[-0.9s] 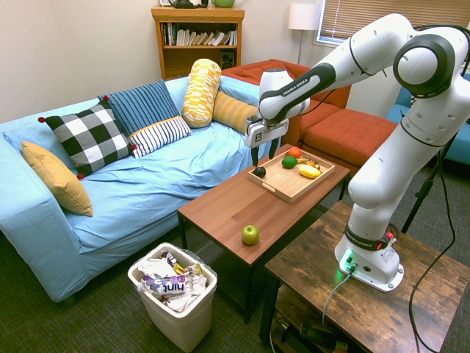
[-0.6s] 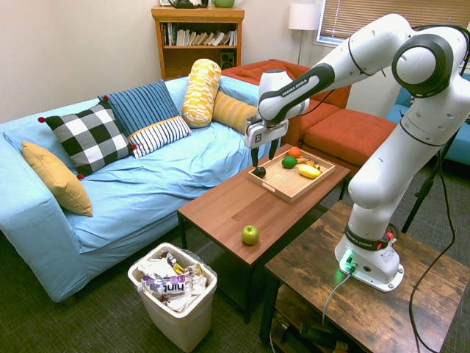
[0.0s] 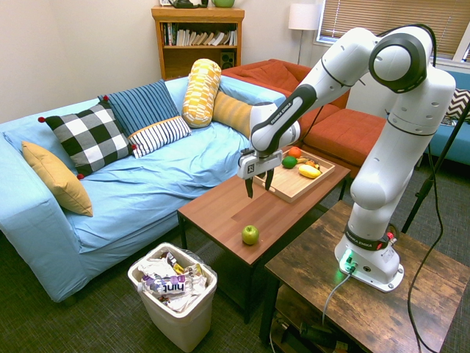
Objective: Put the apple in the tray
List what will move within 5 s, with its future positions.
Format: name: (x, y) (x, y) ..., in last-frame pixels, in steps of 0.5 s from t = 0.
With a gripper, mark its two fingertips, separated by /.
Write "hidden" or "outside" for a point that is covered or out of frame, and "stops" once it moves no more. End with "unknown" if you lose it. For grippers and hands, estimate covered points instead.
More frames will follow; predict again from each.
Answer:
green apple: (250, 235) (250, 235) (250, 235) (250, 235) (248, 229) (258, 194) (278, 159) (289, 157) (289, 171) stops
robot gripper: (250, 198)/(267, 190) (243, 222)/(260, 213) (241, 235)/(258, 226) (243, 241)/(259, 231) (241, 237)/(256, 228) (250, 201)/(266, 194) (269, 165)/(285, 162) (282, 161)/(297, 160) (283, 175)/(297, 173) (284, 174)/(299, 172) (285, 172)/(301, 171)

